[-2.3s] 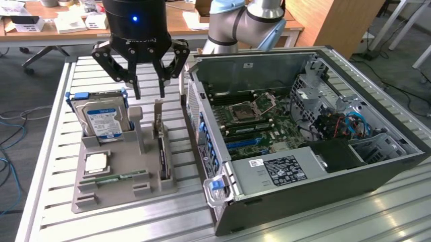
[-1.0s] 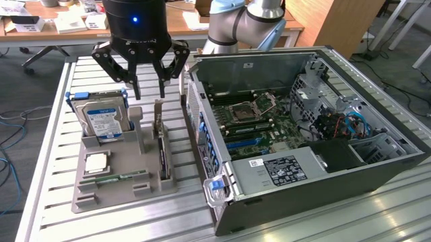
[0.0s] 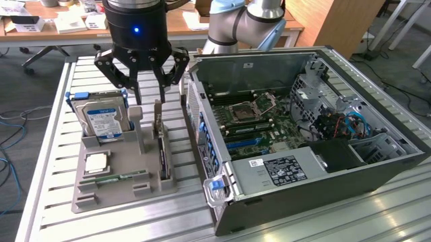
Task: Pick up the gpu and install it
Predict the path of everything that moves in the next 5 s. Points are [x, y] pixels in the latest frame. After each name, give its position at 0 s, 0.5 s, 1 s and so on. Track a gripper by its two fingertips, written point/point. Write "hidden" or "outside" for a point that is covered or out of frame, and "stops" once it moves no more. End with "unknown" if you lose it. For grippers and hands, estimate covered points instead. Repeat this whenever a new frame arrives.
gripper: [162, 101]/[140, 103] [162, 103]/[141, 105] [162, 106]/[141, 107] [162, 106]/[141, 108] [162, 106]/[141, 108] [162, 107]/[141, 109] [162, 110]/[142, 112] [163, 112]/[142, 114] stops

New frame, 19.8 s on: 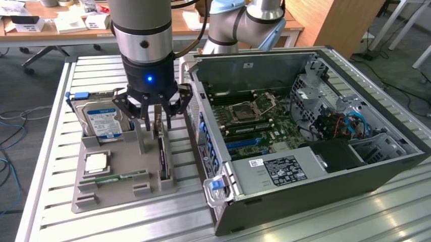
gripper: [168, 127]/[149, 129] [168, 127]/[149, 129] [169, 129]/[150, 131] [169, 130]/[150, 132] [169, 132]/[150, 134] [169, 133]/[150, 135] [170, 136]/[151, 138] [170, 139]/[151, 141] stops

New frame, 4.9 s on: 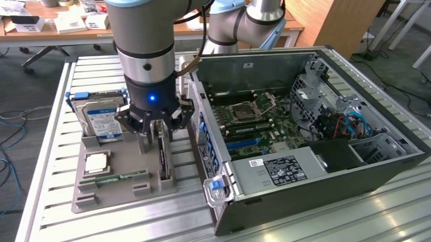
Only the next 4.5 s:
gripper: [170, 140]/[151, 142] [170, 141]/[151, 143] [170, 142]/[152, 145] [170, 143]/[152, 145] [171, 145]/[152, 147] [171, 146]/[153, 148] stops

